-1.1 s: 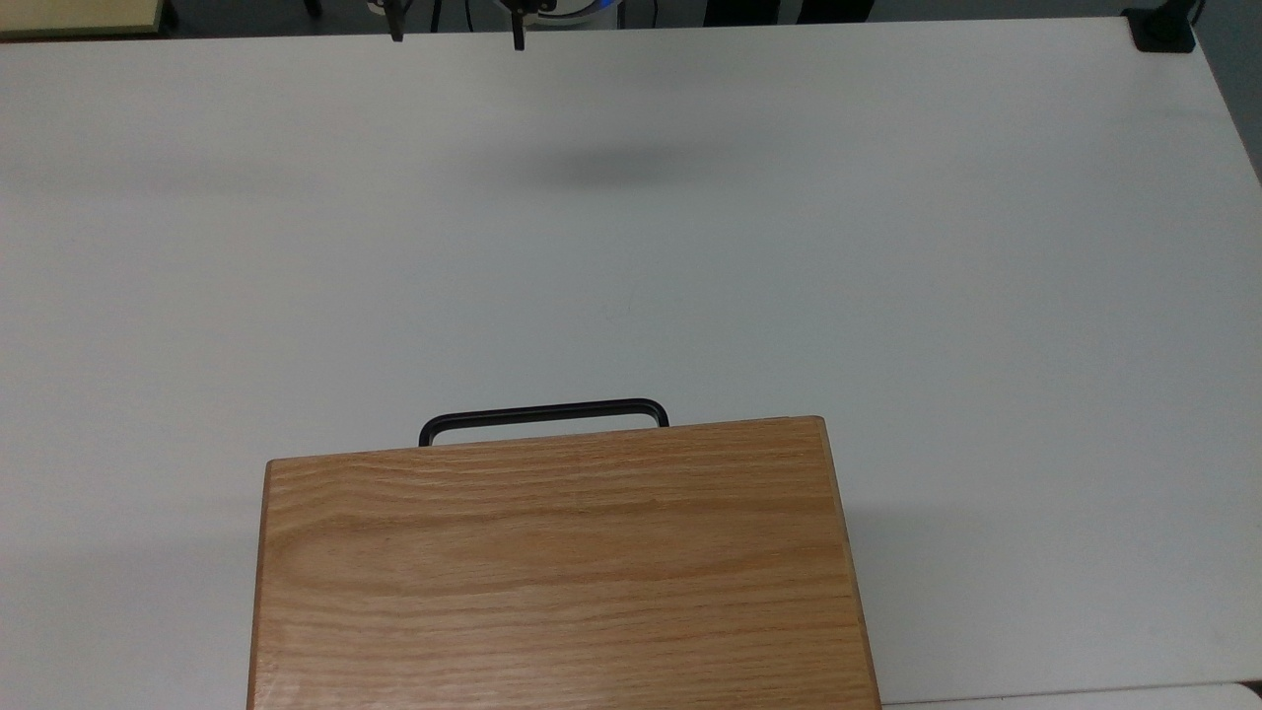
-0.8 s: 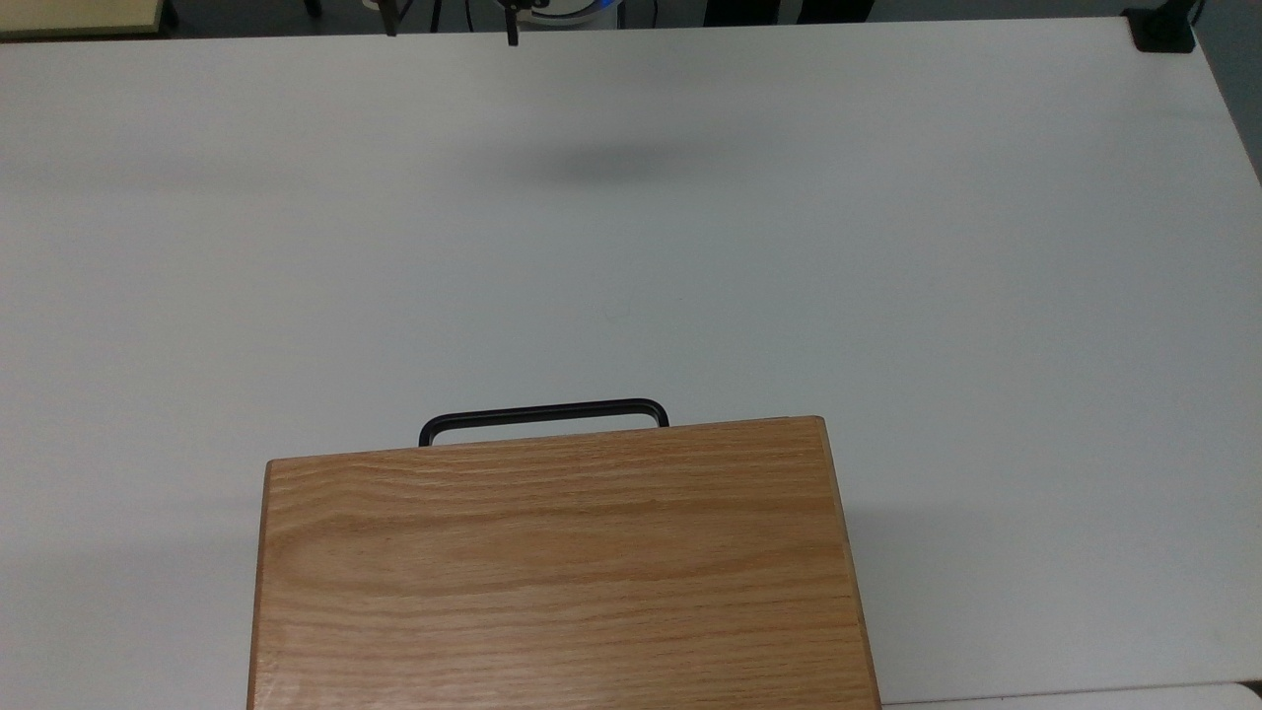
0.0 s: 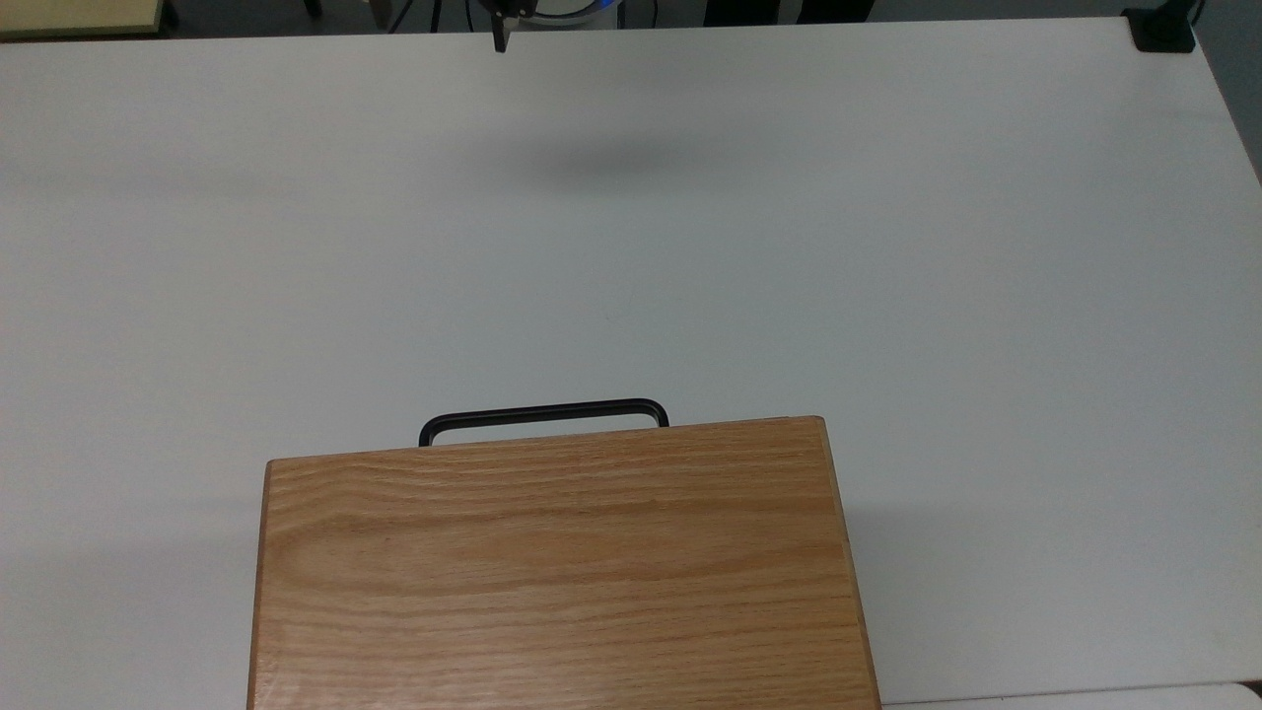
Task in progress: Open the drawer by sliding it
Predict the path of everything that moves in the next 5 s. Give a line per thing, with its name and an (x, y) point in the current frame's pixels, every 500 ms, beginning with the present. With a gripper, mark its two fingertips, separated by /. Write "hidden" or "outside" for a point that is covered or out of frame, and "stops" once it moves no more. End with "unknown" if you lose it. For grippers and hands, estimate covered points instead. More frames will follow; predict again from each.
gripper: (395, 28)/(500, 49) (419, 55)/(495, 112) (446, 125)/(478, 193) (495, 238)/(499, 298) (533, 344)/(532, 383) (554, 412)/(553, 434) (552, 424)/(551, 431) (552, 424)/(551, 431) (524, 409)/(517, 426) stops

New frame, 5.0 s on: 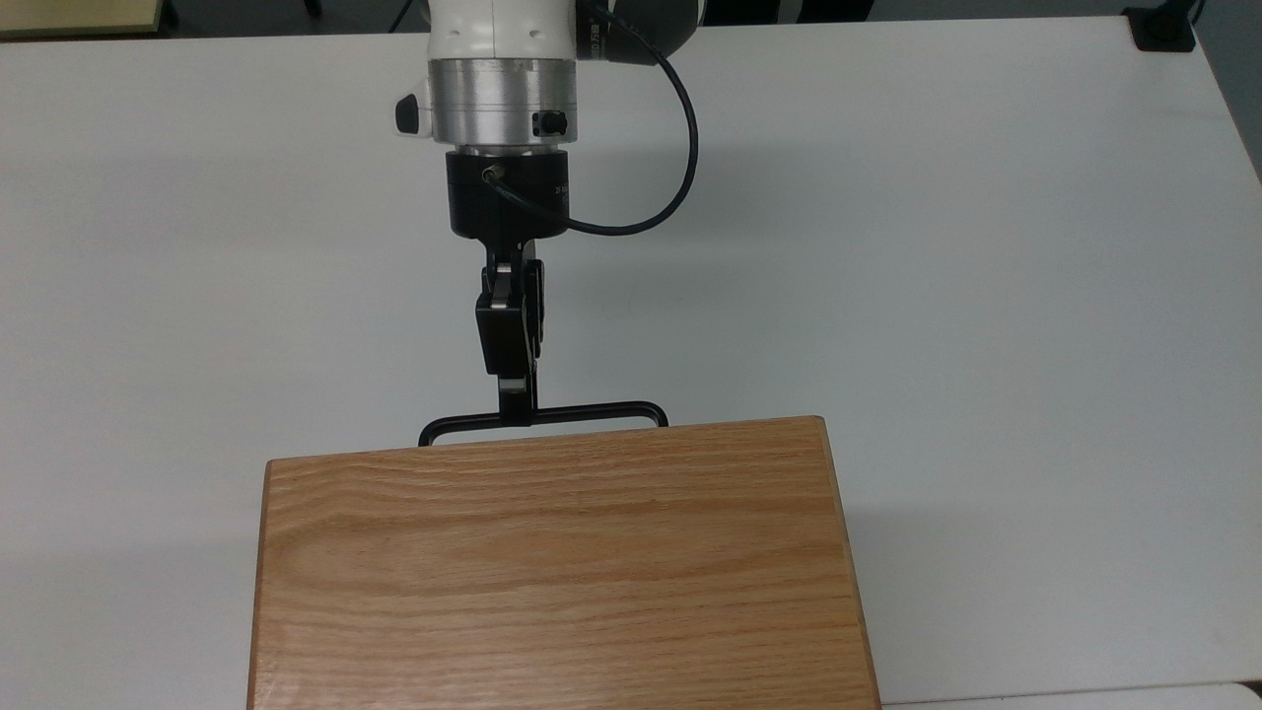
wooden drawer with black handle: (560, 602) (560, 602) (560, 595) (558, 560) (545, 408) (539, 344) stops
gripper: (522, 412)/(518, 423) (527, 413)/(521, 428) (526, 419)/(524, 427) (525, 383)/(522, 390) (513, 231)/(510, 239) (506, 178)/(504, 186) (477, 125)/(460, 158) (424, 8)/(418, 55) outside/(455, 41) outside/(473, 13) (403, 30)/(510, 44)

